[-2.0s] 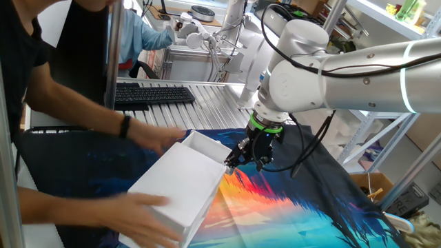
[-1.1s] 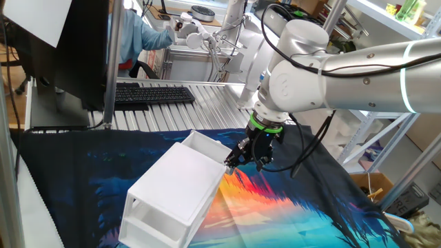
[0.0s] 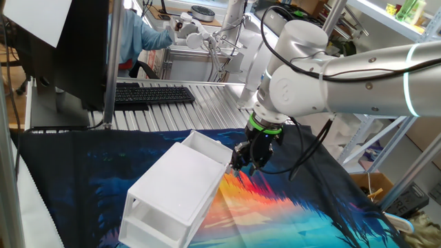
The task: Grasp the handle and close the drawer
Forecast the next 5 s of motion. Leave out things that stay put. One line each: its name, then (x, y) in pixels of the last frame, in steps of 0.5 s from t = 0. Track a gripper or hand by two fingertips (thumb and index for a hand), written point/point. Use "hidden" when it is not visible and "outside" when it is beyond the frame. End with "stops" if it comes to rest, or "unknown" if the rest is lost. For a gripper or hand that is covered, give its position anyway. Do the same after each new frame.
white plastic drawer: (189, 172) (190, 173) (190, 173) (190, 173) (189, 182) (189, 186) stops
white plastic drawer cabinet: (172, 195) (172, 195) (172, 195) (172, 195) (170, 205) (170, 209) stops
human hand with black wristband on the right: outside outside outside (154, 181)/(133, 204) (102, 166)/(100, 183) (81, 160)/(87, 175) outside outside outside outside outside
gripper: (233, 175)/(251, 173) (239, 175)/(243, 175) (242, 175)/(242, 175) (244, 175)/(244, 175) (244, 174)/(244, 174) (245, 174)/(245, 174) (245, 164)/(245, 164) (245, 164)/(245, 164) (242, 164)/(242, 164) (236, 161)/(236, 161) (234, 157)/(234, 157)

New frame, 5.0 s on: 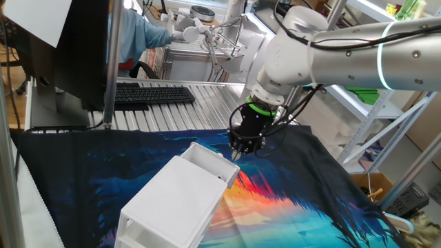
gripper: (233, 158)/(233, 158) (231, 157)/(231, 157) (228, 153)/(228, 153) (226, 152)/(226, 152) (225, 150)/(225, 150) (221, 149)/(225, 151) (220, 149)/(225, 152) (218, 151)/(224, 153) (217, 152)/(223, 154) (217, 152)/(223, 155) (214, 151)/(224, 156)

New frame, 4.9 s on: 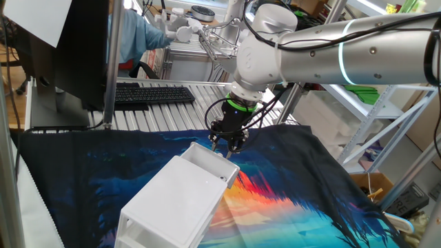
white plastic drawer: (189, 186) (189, 186) (189, 186) (189, 186) (189, 186) (188, 186) (188, 186) (186, 188) (185, 190) (185, 192) (184, 194)
gripper: (215, 151)/(224, 156) (214, 152)/(224, 157) (212, 153)/(222, 159) (211, 155)/(221, 160) (211, 155)/(222, 161) (213, 156)/(219, 160) (212, 157)/(219, 160) (210, 158)/(217, 161) (211, 160)/(217, 163) stops

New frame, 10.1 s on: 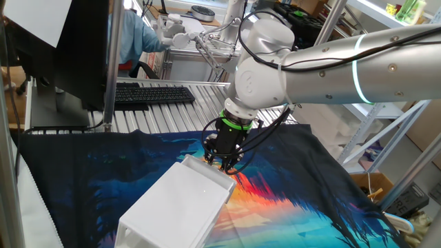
white plastic drawer: (183, 202) (182, 202) (182, 203) (182, 204) (182, 204) (181, 206) (181, 207) (181, 208) (181, 209) stops
gripper: (210, 170)/(216, 174) (209, 170)/(216, 174) (209, 171)/(216, 174) (209, 171)/(216, 175) (209, 172)/(216, 176) (209, 173)/(216, 176) (209, 174)/(216, 178) (209, 176)/(216, 180) (208, 176)/(215, 180) (208, 179)/(216, 182) (209, 180)/(216, 184)

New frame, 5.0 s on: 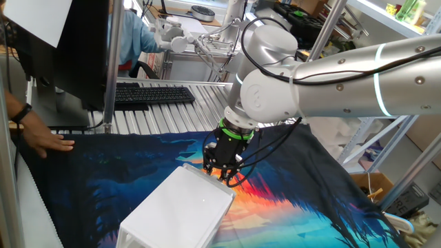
white plastic drawer: (180, 212) (180, 213) (179, 215) (180, 216) (179, 218) (179, 220) (178, 222) stops
human hand with black wristband on the right: (45, 156)/(72, 148) (44, 153)/(70, 147) (42, 147)/(64, 145) outside outside outside outside outside outside outside outside
gripper: (209, 180)/(216, 184) (208, 180)/(216, 184) (209, 182)/(216, 186) (209, 183)/(216, 187) (209, 184)/(216, 188) (209, 186)/(216, 190) (208, 188)/(215, 192) (207, 189)/(214, 193) stops

